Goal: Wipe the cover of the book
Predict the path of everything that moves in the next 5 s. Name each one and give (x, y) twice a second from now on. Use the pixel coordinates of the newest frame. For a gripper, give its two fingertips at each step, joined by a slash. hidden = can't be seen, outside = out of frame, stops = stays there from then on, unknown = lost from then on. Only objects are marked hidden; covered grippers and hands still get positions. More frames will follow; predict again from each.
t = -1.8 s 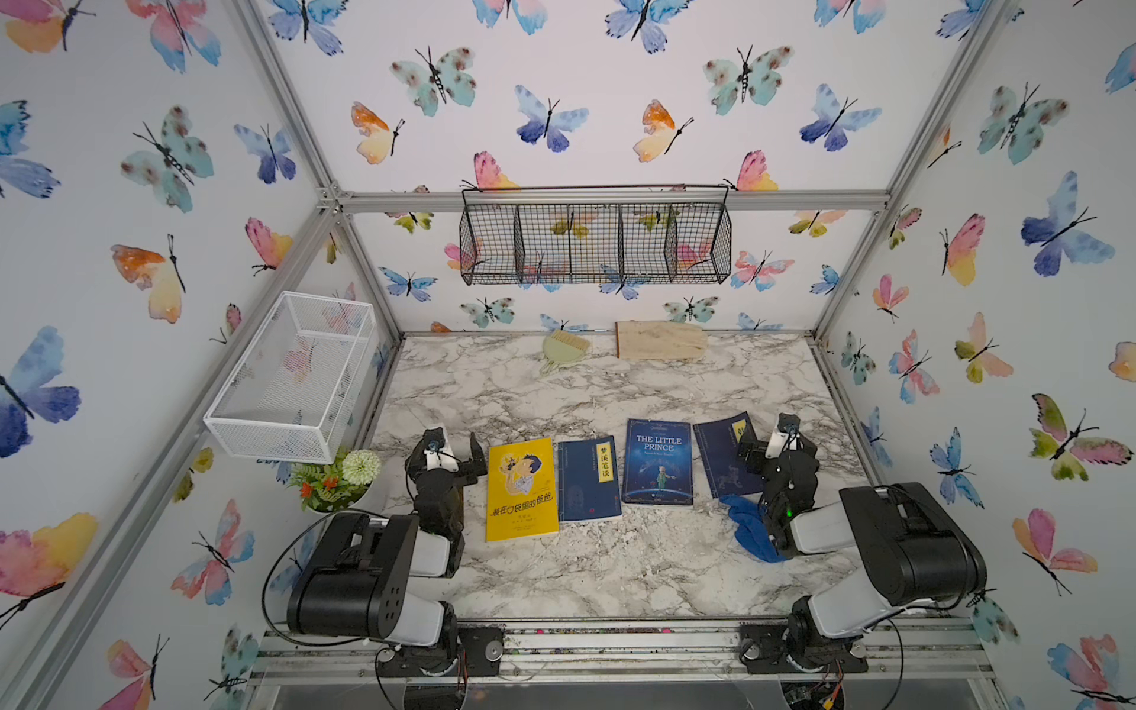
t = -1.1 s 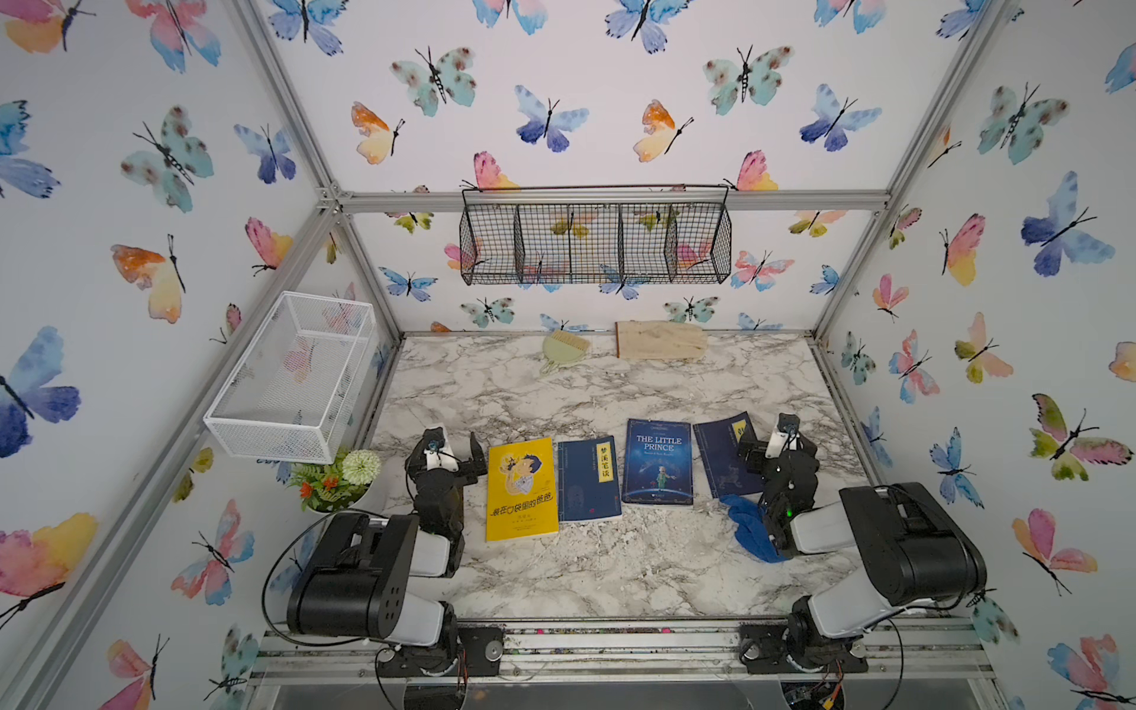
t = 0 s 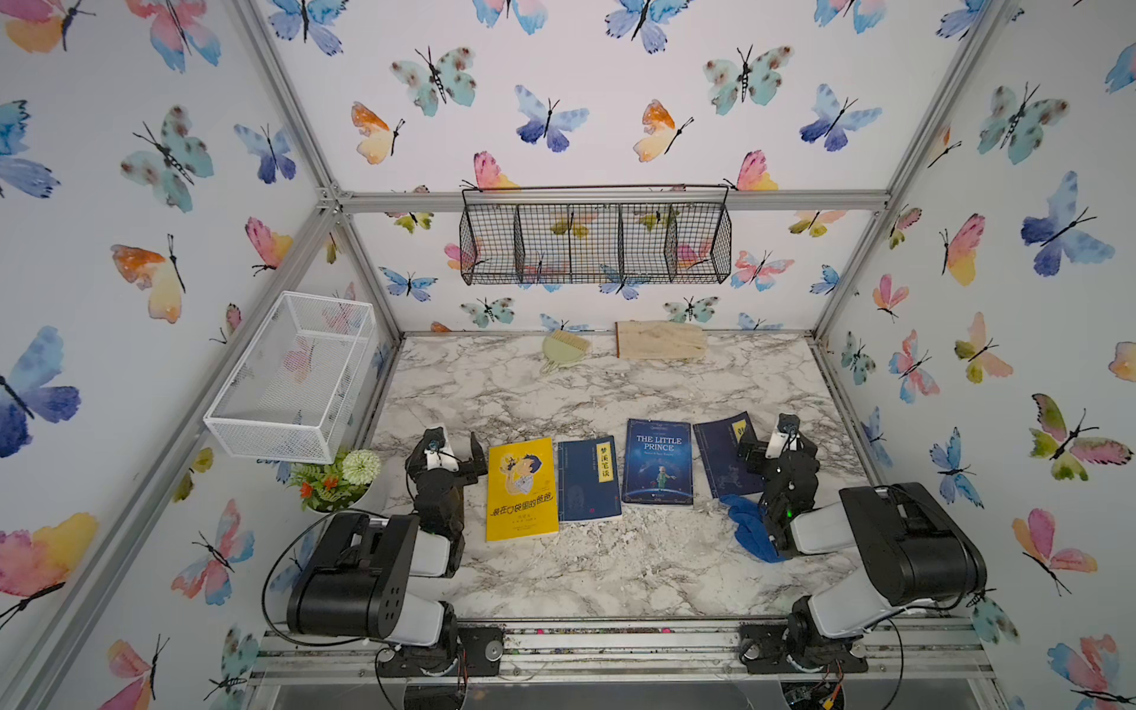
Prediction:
blue cloth: (763, 527) (763, 527) (763, 527) (763, 527) (763, 527) (759, 528) (754, 528) (754, 502) (767, 463) (794, 454) (775, 454)
robot's left gripper: (426, 443)/(472, 435) (428, 442)/(475, 435) (476, 413)/(524, 417) (571, 424)/(613, 436) (510, 442)/(553, 431) (504, 442)/(547, 429) (496, 447)/(539, 431) (499, 448)/(539, 435) (649, 428)/(685, 434) (704, 475)/(735, 479) (706, 474)/(727, 475)
robot's right gripper: (747, 426)/(793, 432) (747, 426)/(793, 432) (757, 374)/(804, 388) (752, 442)/(795, 464) (743, 481)/(783, 509) (741, 508)/(773, 533) (756, 516)/(759, 519) (759, 484)/(761, 486) (770, 436)/(772, 437) (798, 439)/(800, 441) (779, 436)/(780, 437)

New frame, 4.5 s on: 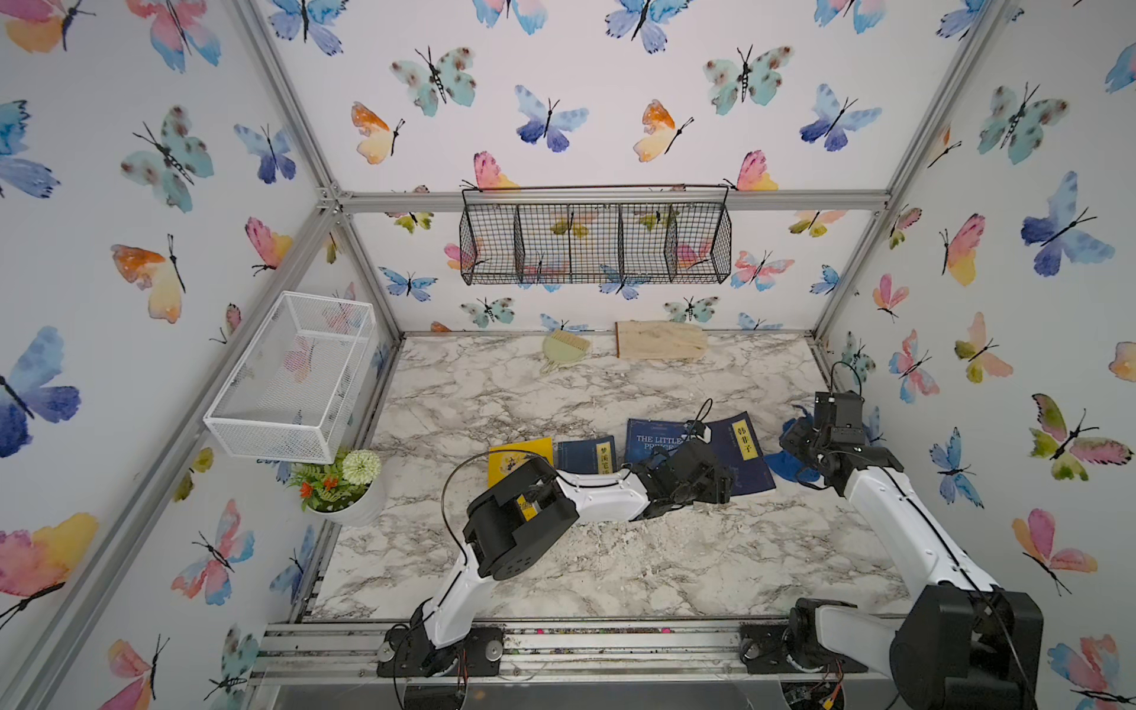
blue cloth: (795, 454) (776, 454) (760, 459) (747, 441) (747, 441) (752, 451) (749, 462) (733, 437) (742, 464) (733, 448) (735, 456)
robot's left gripper: (703, 475)/(734, 479) (704, 474)/(727, 476) (708, 475)/(721, 476) (705, 477)/(718, 478) (704, 476)/(716, 477) (703, 478)/(711, 479) stops
robot's right gripper: (800, 439)/(802, 440) (780, 437)/(782, 438) (760, 453)/(761, 454) (749, 437)/(751, 438) (748, 444)/(750, 445) (746, 432)/(747, 434) (746, 456)/(747, 458) (738, 427)/(739, 429) (741, 461)/(742, 462) (728, 428)/(729, 430) (734, 463)/(735, 464)

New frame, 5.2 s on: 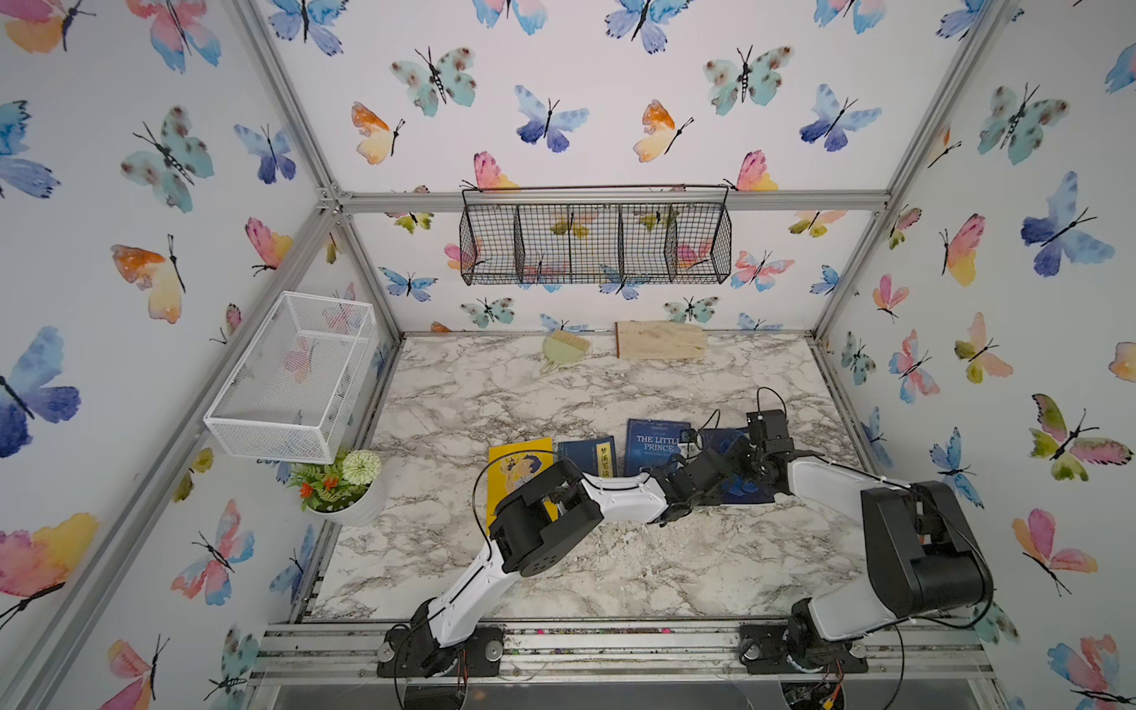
blue cloth: (740, 467) (727, 444) (734, 456) (738, 462) (752, 471) (750, 484) (743, 481) (741, 479) (753, 486) (751, 489) (741, 487)
robot's right gripper: (731, 461)/(733, 462) (720, 429)/(722, 430) (734, 462)/(735, 463) (732, 460)/(734, 461) (753, 465)/(754, 466) (748, 473)/(749, 474) (730, 473)/(731, 474) (738, 474)/(740, 475) (763, 477)/(764, 478) (748, 479)/(749, 480) (735, 479)/(736, 480)

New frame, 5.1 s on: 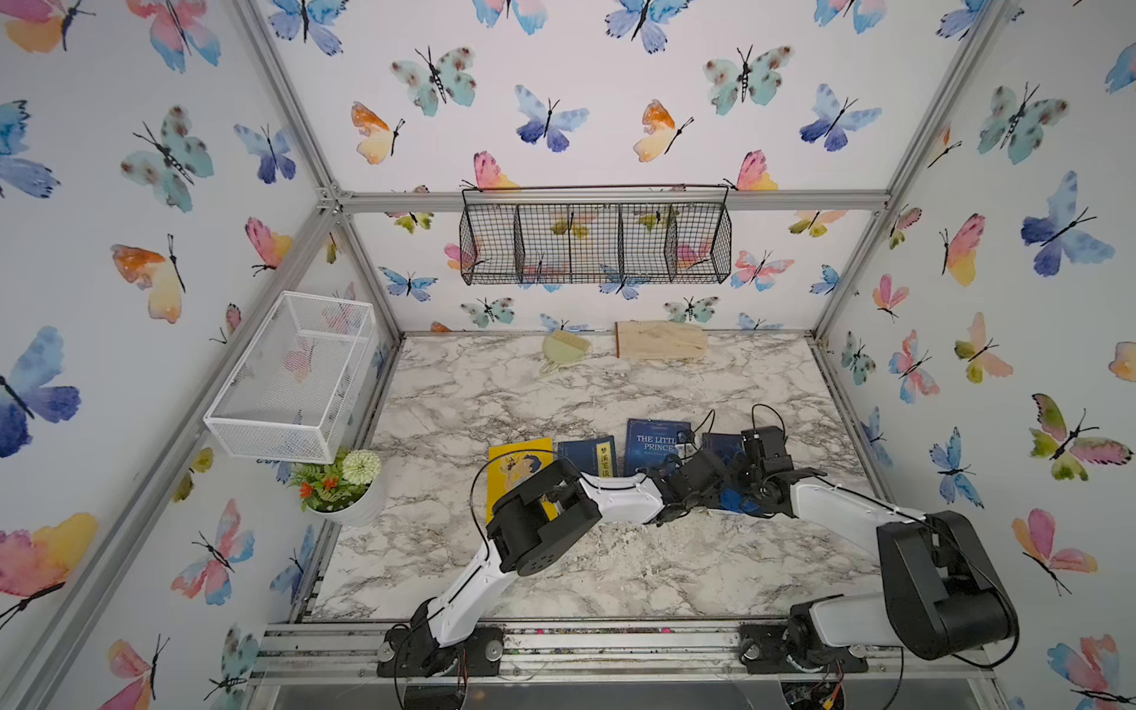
blue cloth: (740, 486) (744, 481) (742, 463) (740, 461) (739, 468) (740, 477) (734, 463) (738, 467) (744, 474) (745, 464) (745, 454)
robot's right gripper: (731, 478)/(733, 479) (744, 476)/(745, 477) (743, 463)/(745, 464) (738, 458)/(739, 459) (729, 447)/(730, 448) (735, 472)/(736, 473) (726, 438)/(727, 439) (739, 474)/(740, 475) (745, 447)/(746, 448) (754, 480)/(756, 481) (748, 446)/(749, 447)

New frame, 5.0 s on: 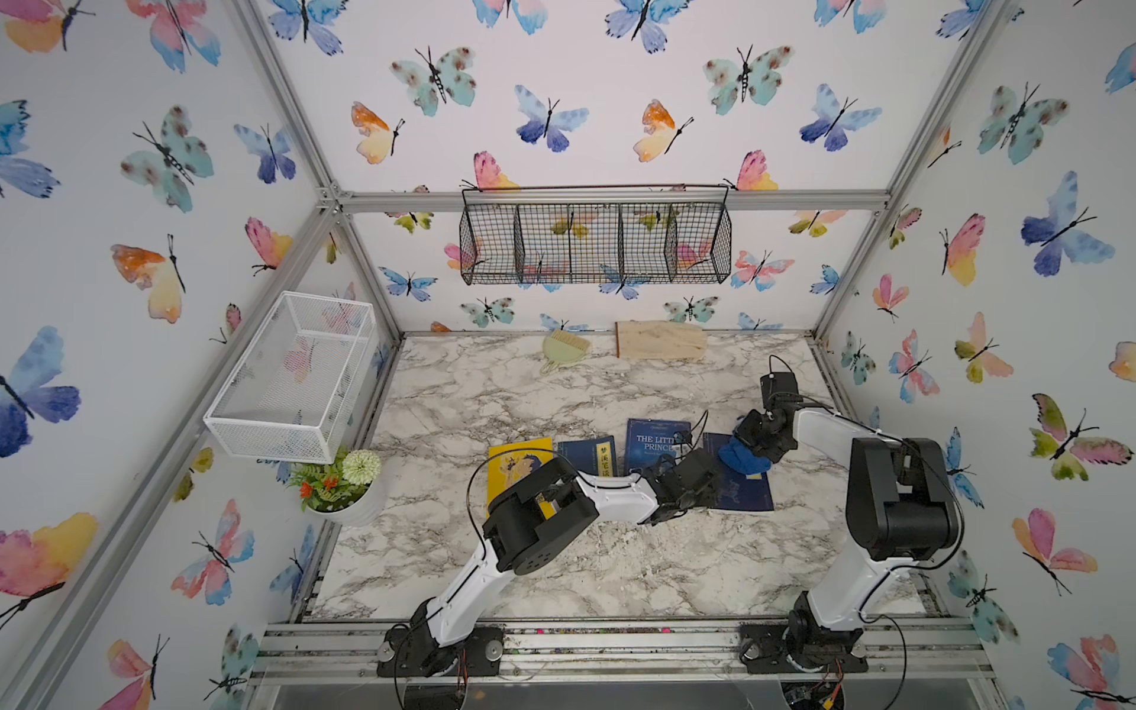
blue cloth: (745, 454) (752, 481) (750, 469) (754, 492) (745, 468) (746, 480) (741, 466) (738, 471) (733, 459) (738, 478) (737, 474)
robot's right gripper: (748, 446)/(749, 447) (755, 479)/(756, 481) (749, 452)/(750, 453) (755, 483)/(756, 485) (746, 459)/(747, 460) (747, 466)/(749, 467) (741, 465)/(743, 467) (731, 443)/(733, 444) (736, 474)/(738, 475) (726, 442)/(727, 443) (737, 481)/(738, 482)

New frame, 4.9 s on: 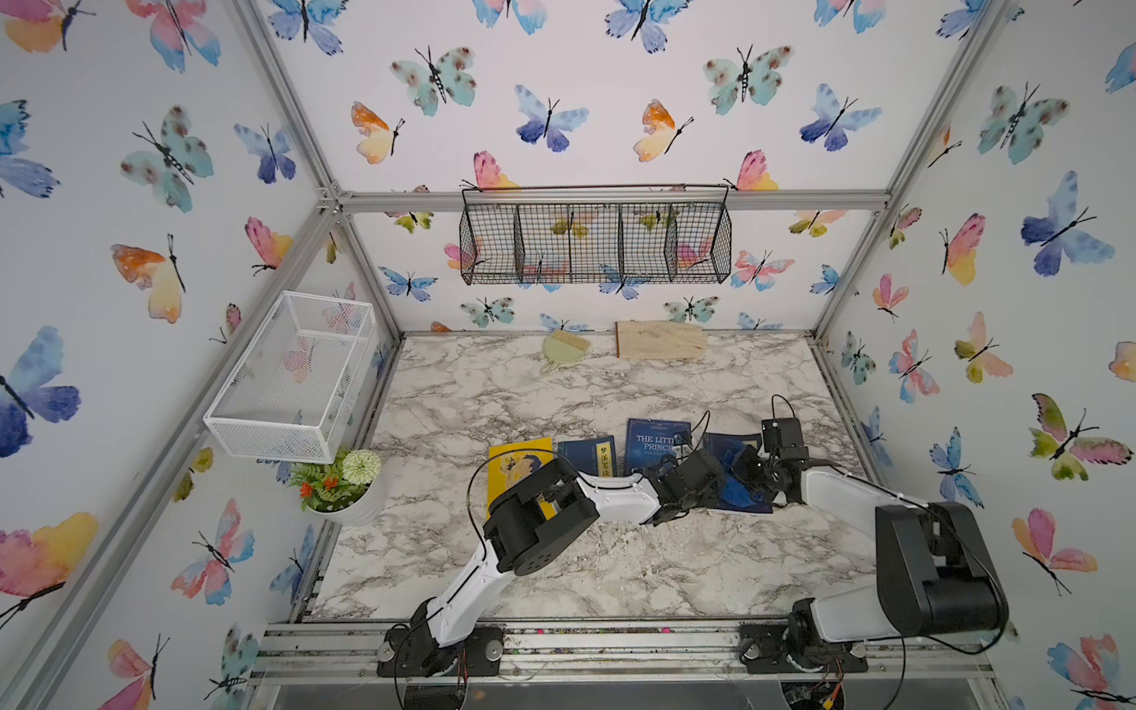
blue cloth: (738, 479) (730, 451) (749, 456) (743, 442) (708, 440) (683, 459) (671, 476) (669, 472) (666, 437) (664, 469) (668, 456)
robot's left gripper: (705, 488)/(711, 487) (705, 488)/(711, 487) (704, 487)/(717, 487) (665, 453)/(683, 451) (625, 468)/(642, 465) (622, 473)/(634, 471) (627, 472)/(632, 471) stops
robot's right gripper: (735, 473)/(736, 474) (729, 445)/(730, 446) (752, 440)/(754, 441) (761, 418)/(762, 419) (701, 427)/(702, 429) (688, 442)/(689, 443) (674, 476)/(675, 476) (674, 466)/(675, 467) (668, 436)/(669, 437) (667, 463)/(669, 464) (667, 431)/(669, 432)

